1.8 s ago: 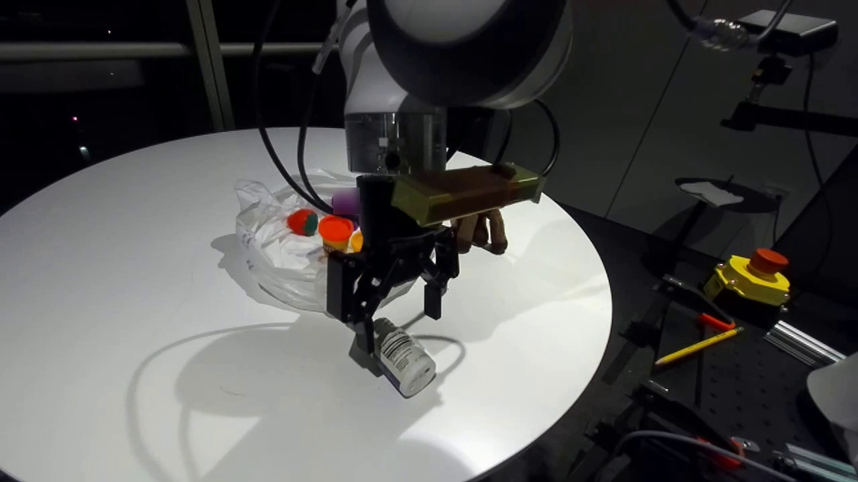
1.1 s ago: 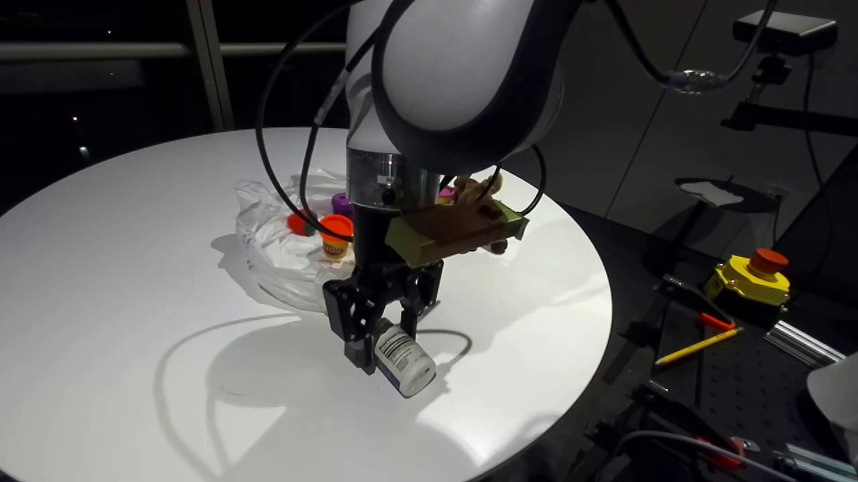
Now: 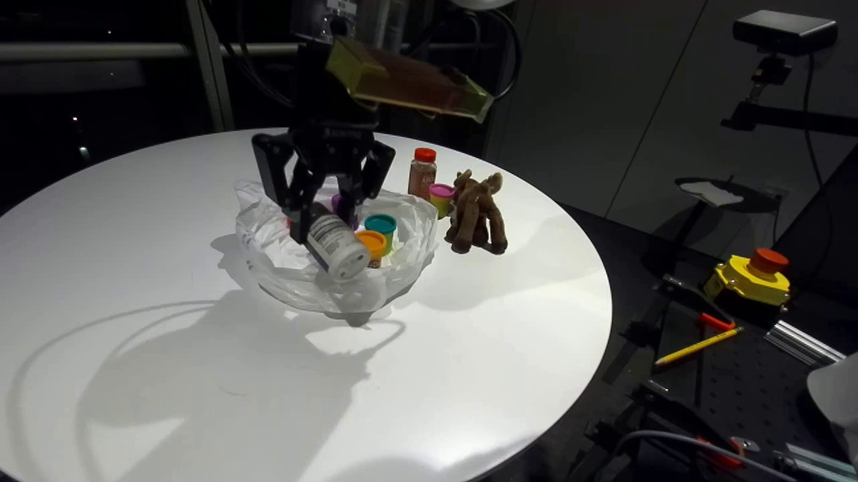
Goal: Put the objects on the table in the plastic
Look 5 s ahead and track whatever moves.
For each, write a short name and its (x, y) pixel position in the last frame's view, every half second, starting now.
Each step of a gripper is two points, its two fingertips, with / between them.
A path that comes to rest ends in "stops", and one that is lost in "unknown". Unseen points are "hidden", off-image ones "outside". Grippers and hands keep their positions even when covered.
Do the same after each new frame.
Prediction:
white pill bottle: (331, 242) (315, 220) (299, 230) (304, 245) (308, 250) stops
gripper: (340, 232)/(302, 239) (324, 212)/(289, 216) (308, 221)/(274, 224) (310, 227)/(279, 232) (302, 200)/(239, 202) (324, 104)/(254, 86) (418, 110)/(365, 102) (448, 134)/(402, 129) (445, 147)/(401, 144) (440, 150)/(397, 148) (455, 159)/(414, 157)

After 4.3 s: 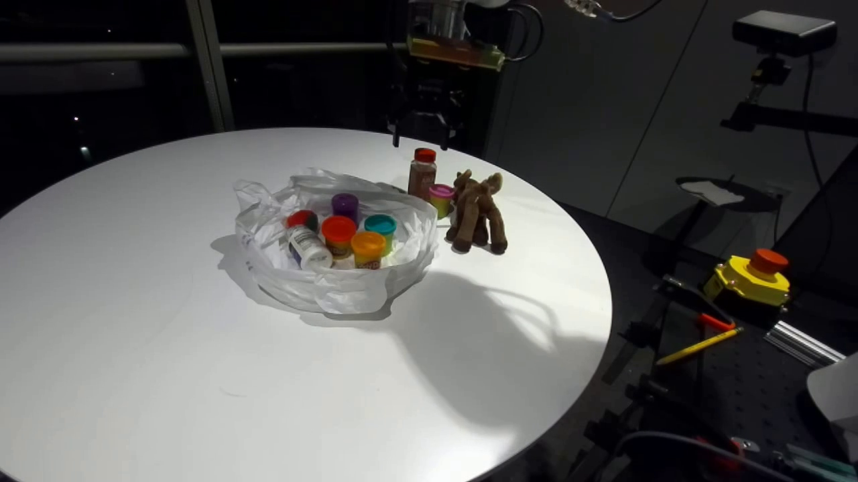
spice jar with red cap: (422, 177) (422, 177) (422, 177) (419, 171) (408, 155) (398, 139) (388, 143) (379, 165) (375, 178) (379, 183) (385, 199)
gripper: (443, 149)/(399, 147) (451, 155)/(409, 154) (453, 163)/(413, 160) (441, 163)/(412, 161) (436, 161)/(415, 159) (419, 123)/(394, 119) (408, 128)/(380, 126) (398, 159)/(371, 158) (392, 162)/(367, 162) (398, 162)/(374, 162) (403, 185)/(379, 186)

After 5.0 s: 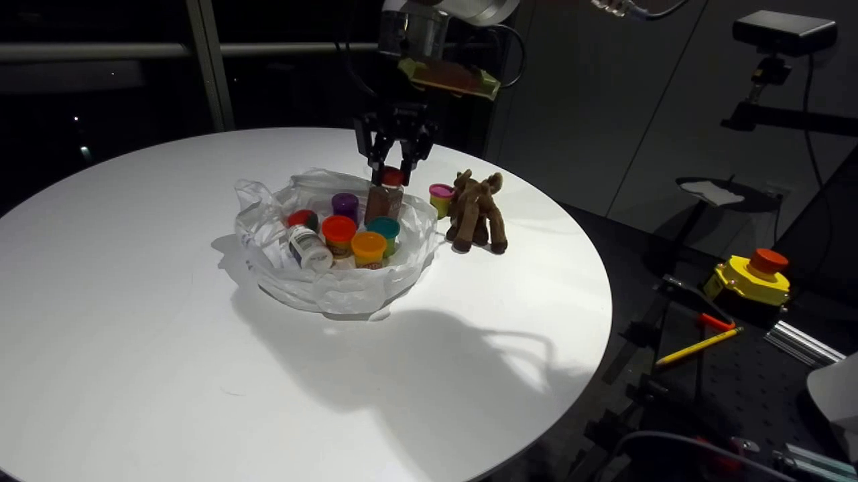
play dough tub with pink lid: (441, 201) (441, 201) (441, 201) (441, 201) (441, 201) (441, 201) (439, 201) (431, 191) (394, 164) (342, 155) (341, 172)
gripper: (403, 185)/(379, 186) (399, 183)/(366, 186) (402, 137)/(353, 134) (443, 166)/(397, 163) (458, 191)/(414, 189) (464, 194)/(420, 191) (458, 198)/(420, 195) (449, 193)/(425, 191) (410, 159)/(381, 156) (355, 148)/(321, 147) (359, 169)/(327, 171)

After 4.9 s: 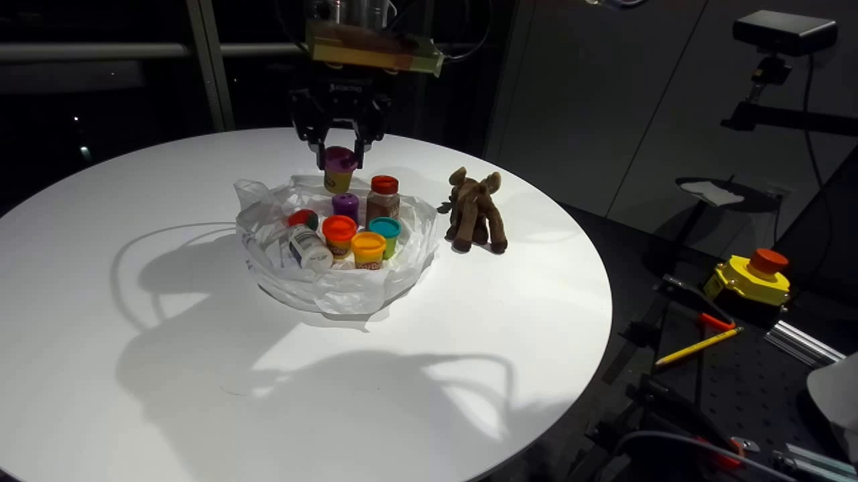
play dough tub with pink lid: (339, 170) (350, 185) (361, 195) (361, 215) (359, 224) stops
brown plush moose: (475, 210) (475, 210) (475, 210) (475, 210) (475, 210) (475, 210) (475, 210) (475, 210) (475, 212) (473, 196) (442, 163)
gripper: (357, 166)/(324, 167) (371, 186)/(342, 190) (375, 189)/(347, 194) (383, 193)/(351, 202) (370, 169)/(319, 178) (384, 103)/(326, 101) (474, 135)/(423, 135) (501, 174)/(454, 173) (498, 203)/(453, 202) (483, 198)/(461, 196) (472, 128)/(466, 127)

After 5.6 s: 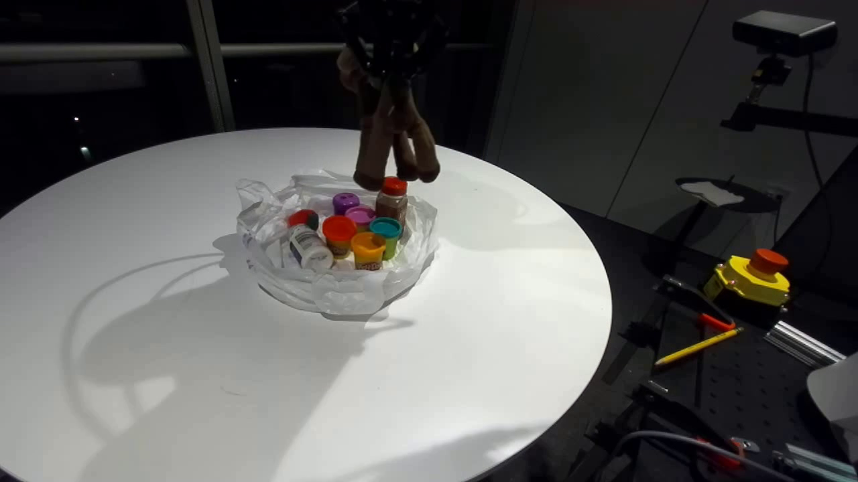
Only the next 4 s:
brown plush moose: (389, 118) (316, 153) (272, 175) (291, 193) (326, 213) (344, 231) stops
gripper: (392, 108)/(383, 108) (321, 147)/(313, 145) (275, 166)/(267, 163) (300, 186)/(293, 183) (339, 203)/(333, 201) (364, 230)/(351, 225) (367, 200)/(325, 186) (420, 119)/(367, 104) (522, 120)/(465, 120)

